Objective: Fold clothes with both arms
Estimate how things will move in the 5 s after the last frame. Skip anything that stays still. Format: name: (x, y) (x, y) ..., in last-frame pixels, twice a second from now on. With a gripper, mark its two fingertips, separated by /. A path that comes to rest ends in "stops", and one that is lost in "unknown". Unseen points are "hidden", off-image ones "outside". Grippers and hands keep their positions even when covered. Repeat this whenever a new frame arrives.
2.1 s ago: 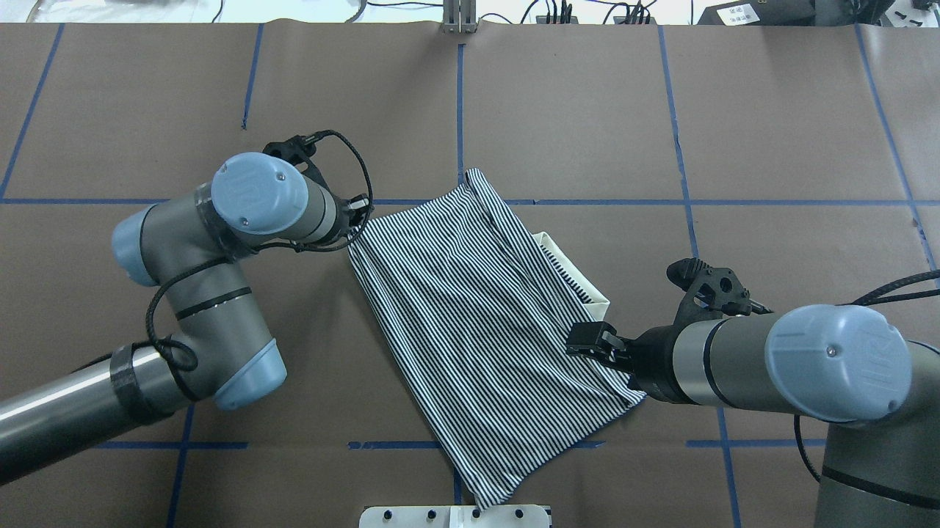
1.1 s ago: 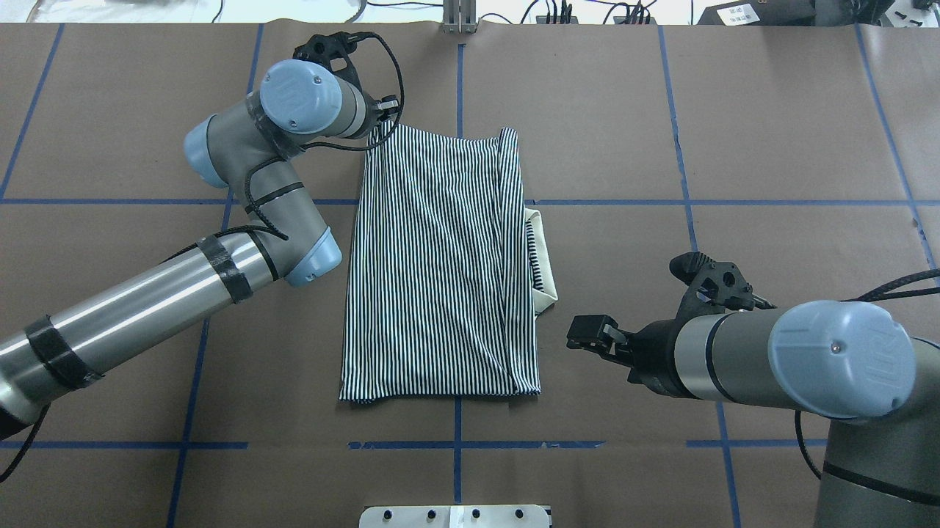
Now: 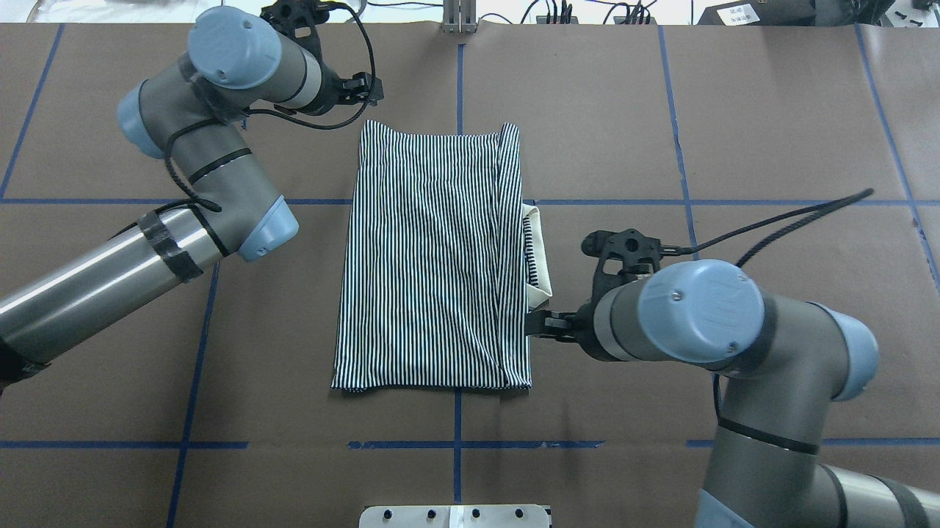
robot's left gripper: (323, 108)/(373, 100) (290, 124)/(343, 116) (287, 126)/(340, 117) stops
robot's right gripper: (544, 331)/(605, 338) (505, 360)/(565, 351) (489, 374)/(527, 360) (488, 373)/(518, 359) (490, 374)/(518, 361) (496, 375)/(516, 365) (507, 367)/(507, 367) (525, 353)/(525, 353) (541, 367)/(541, 367) (550, 375)/(550, 375) (540, 346)/(576, 339)

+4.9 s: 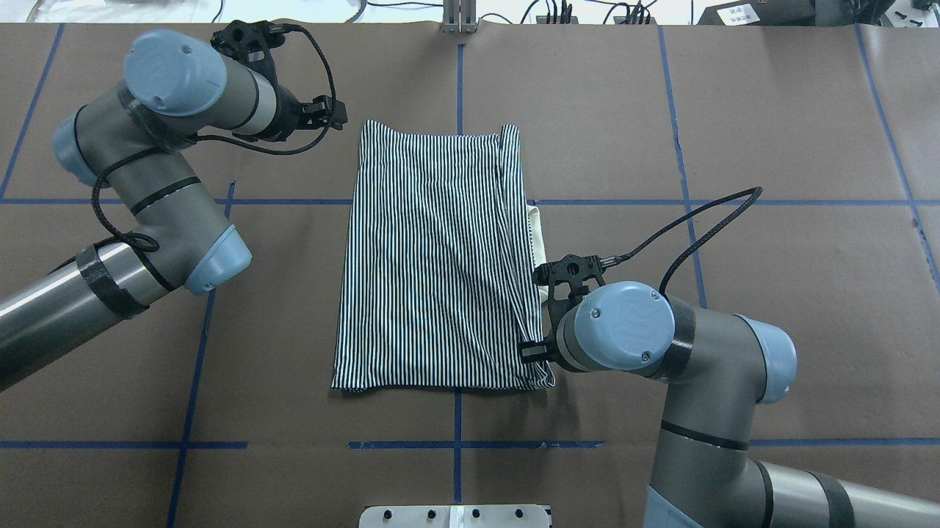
robot's right gripper: (543, 353)/(571, 348) (505, 326)/(558, 310) (511, 329)/(562, 311) (519, 335)/(571, 317) (539, 333)/(591, 314) (602, 321)/(655, 298) (523, 256)/(575, 235) (497, 253)/(545, 232) (501, 263)/(548, 242) (511, 265)/(558, 243) (530, 254)/(577, 232)

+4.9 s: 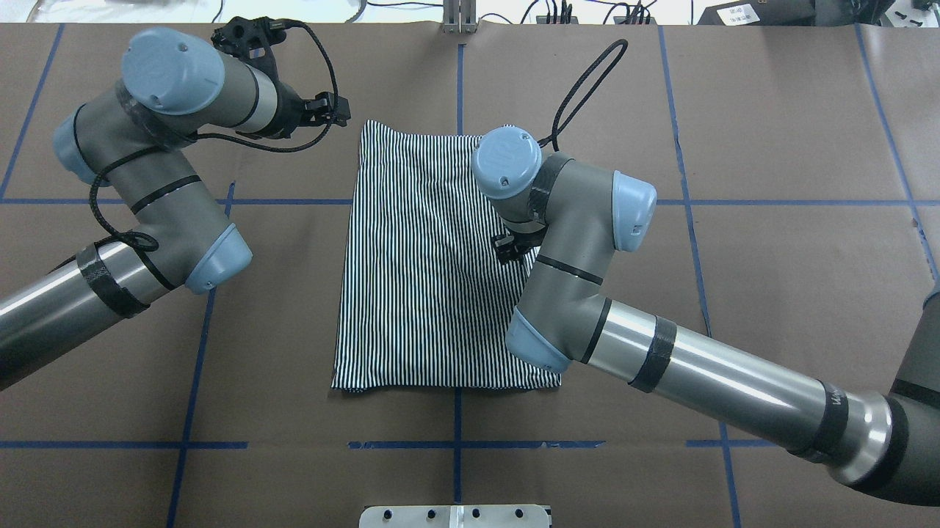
robot's left gripper: (291, 131)/(342, 120) (293, 132)/(344, 121) (295, 130)/(346, 119) (294, 132)/(344, 121) (293, 135)/(344, 124) (292, 137)/(343, 125) (295, 137)/(345, 125) (293, 188)/(347, 165) (319, 322)/(369, 287) (324, 391)/(370, 354) (322, 397)/(367, 361)
robot's right gripper: (525, 257)/(573, 235) (587, 243)/(633, 217) (562, 196)/(610, 170) (508, 159)/(555, 136) (501, 167)/(545, 145) (521, 166)/(565, 143) (553, 150)/(598, 126) (548, 171)/(604, 157) (556, 213)/(616, 213) (547, 235)/(606, 240) (541, 235)/(601, 241)

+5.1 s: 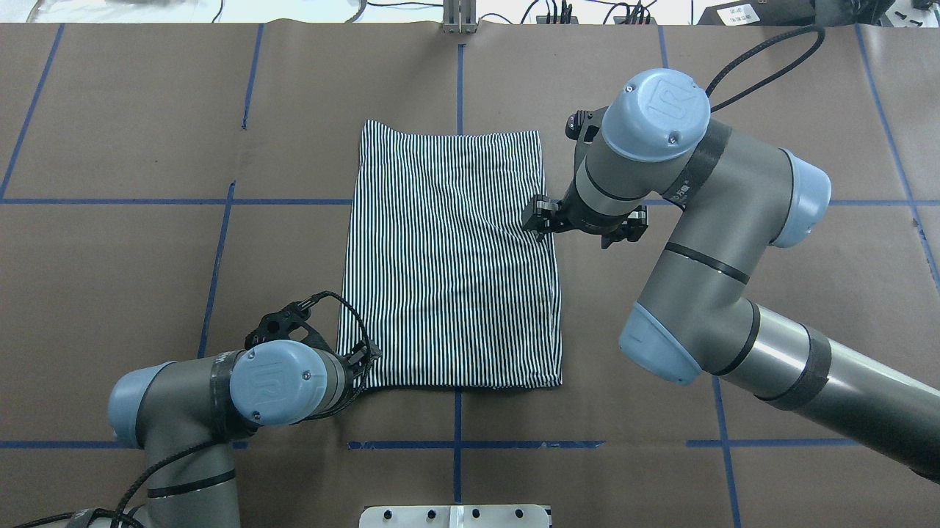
robot's left gripper: (322, 397)/(366, 362) (327, 394)/(363, 365) (348, 380)/(351, 377) (354, 378)/(355, 377) (352, 365)/(353, 365) stops
robot's right gripper: (541, 235)/(601, 241) (541, 237)/(600, 243) (543, 238)/(602, 244) (532, 250)/(591, 262) (487, 325)/(540, 357) (470, 362)/(514, 404) (465, 354)/(505, 396) (469, 354)/(508, 395) (473, 354)/(511, 394) (488, 370)/(495, 378) (484, 370)/(487, 372)

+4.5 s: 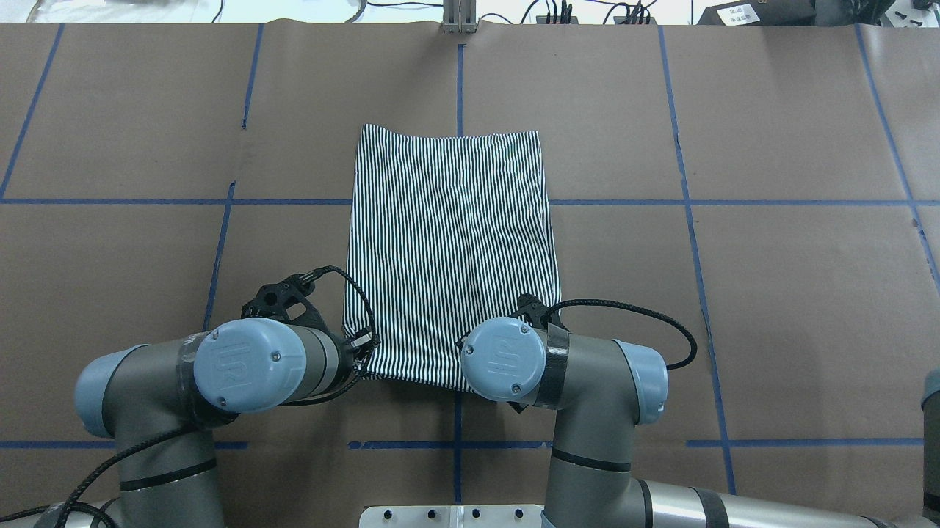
black-and-white striped shirt: (452, 263) (450, 277) (447, 291) (444, 306) (442, 305) (440, 281) (441, 257) (444, 232) (445, 223) stops
robot's left gripper: (353, 359)/(355, 358) (354, 360)/(355, 359) (361, 390)/(362, 389) (341, 431)/(343, 430) (345, 411)/(347, 411) (348, 361)/(350, 361) (326, 227)/(328, 226) (306, 179)/(336, 164) (291, 178)/(339, 154) (249, 154)/(300, 131) (230, 147)/(281, 126)
robot's right gripper: (488, 371)/(495, 378) (484, 370)/(486, 372) (483, 382)/(485, 385) (482, 416)/(484, 418) (473, 399)/(475, 401) (468, 358)/(471, 361) (462, 236)/(465, 237) (451, 150)/(469, 155) (437, 133)/(487, 147) (429, 144)/(481, 146) (448, 176)/(495, 158)

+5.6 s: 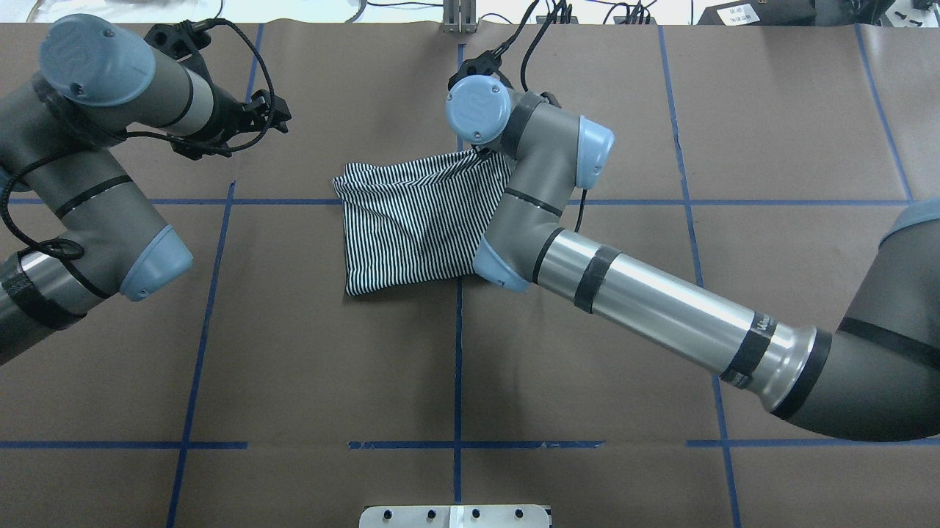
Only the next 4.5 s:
robot's left gripper: (231, 149)/(283, 128) (238, 153)/(289, 131) (297, 174)/(344, 150) (370, 199)/(416, 174) (387, 201)/(432, 177) (386, 195)/(429, 172) (370, 170)/(414, 151) (365, 141)/(410, 125) (300, 97)/(348, 84) (158, 83)/(215, 82)
robot's right gripper: (502, 144)/(543, 116) (545, 91)/(587, 59) (545, 72)/(592, 46) (561, 66)/(609, 45) (567, 64)/(616, 44) (588, 62)/(637, 43) (590, 64)/(639, 46) (608, 59)/(658, 44) (695, 49)/(747, 38) (840, 43)/(895, 33)

